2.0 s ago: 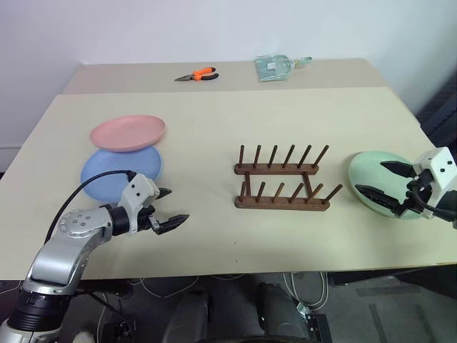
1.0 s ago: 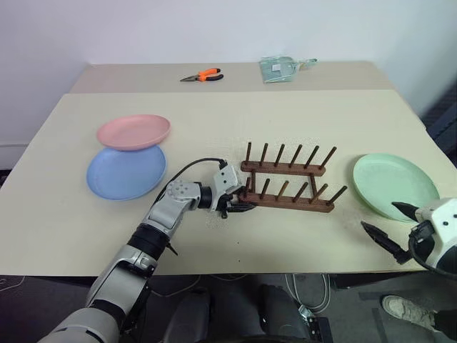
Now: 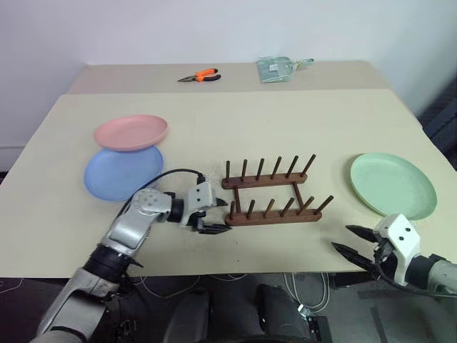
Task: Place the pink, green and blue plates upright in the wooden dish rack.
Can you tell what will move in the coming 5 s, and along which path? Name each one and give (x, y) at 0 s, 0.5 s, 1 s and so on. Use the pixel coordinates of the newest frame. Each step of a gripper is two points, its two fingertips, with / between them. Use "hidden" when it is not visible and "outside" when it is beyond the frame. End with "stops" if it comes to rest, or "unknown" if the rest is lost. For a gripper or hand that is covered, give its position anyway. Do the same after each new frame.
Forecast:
wooden dish rack: (271, 194) (276, 191) (269, 166) (266, 156) stops
pink plate: (131, 132) (131, 132) (131, 132) (131, 132) (131, 131) (131, 114) (186, 89) (249, 77) (314, 52) (311, 91) (312, 131)
left gripper: (228, 204)/(233, 228) (241, 232)/(246, 237) (233, 196)/(237, 199) (152, 151)/(201, 162) (105, 128)/(120, 140) (113, 137)/(116, 144) (152, 105)/(153, 108) (188, 77)/(193, 78) (157, 85)/(184, 79) (207, 175)/(223, 197) (221, 178)/(238, 202)
right gripper: (331, 242)/(345, 227) (304, 221)/(309, 218) (302, 194)/(307, 192) (278, 196)/(299, 176) (260, 201)/(277, 174) (260, 197)/(277, 170) (269, 172)/(282, 154) (271, 140)/(278, 137) (289, 97)/(299, 92) (313, 97)/(325, 96) (311, 110)/(333, 109)

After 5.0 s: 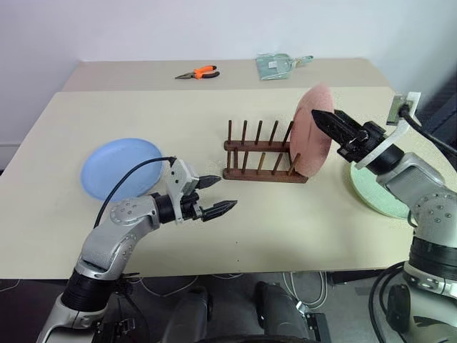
green plate: (393, 186) (393, 186) (364, 159) (313, 116) (261, 74) (271, 99) (284, 94) (283, 107) (278, 125) stops
blue plate: (124, 169) (124, 169) (124, 169) (124, 169) (124, 169) (124, 169) (124, 169) (124, 169) (124, 169) (124, 169) (150, 135)
left gripper: (221, 178)/(238, 202) (234, 187)/(248, 212) (230, 183)/(245, 207) (213, 174)/(230, 195) (196, 165)/(216, 183) (201, 166)/(219, 185) (205, 170)/(223, 189) (207, 172)/(226, 191) (168, 144)/(197, 155) (91, 163)/(105, 173) (115, 136)/(117, 143)
right gripper: (311, 110)/(333, 109) (346, 173)/(365, 162) (324, 161)/(341, 153) (290, 107)/(303, 104) (256, 53)/(264, 55) (269, 75)/(276, 76) (291, 61)/(297, 61) (292, 62)/(299, 62) (271, 48)/(308, 20) (204, 133)/(224, 91) (191, 160)/(201, 117)

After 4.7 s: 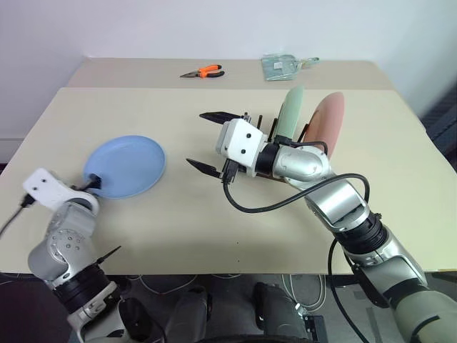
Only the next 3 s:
blue plate: (124, 169) (167, 113) (191, 75) (204, 51) (242, 52) (252, 81) (244, 110)
left gripper: (94, 176)/(97, 184) (128, 109)/(131, 115) (95, 65)/(106, 60) (16, 36)/(43, 14) (114, 123)/(142, 125) (187, 172)/(206, 185) (194, 173)/(213, 189)
right gripper: (186, 159)/(199, 115) (195, 160)/(203, 119) (198, 139)/(205, 111) (198, 103)/(206, 94) (230, 62)/(241, 62) (242, 73)/(250, 74) (234, 80)/(252, 85)

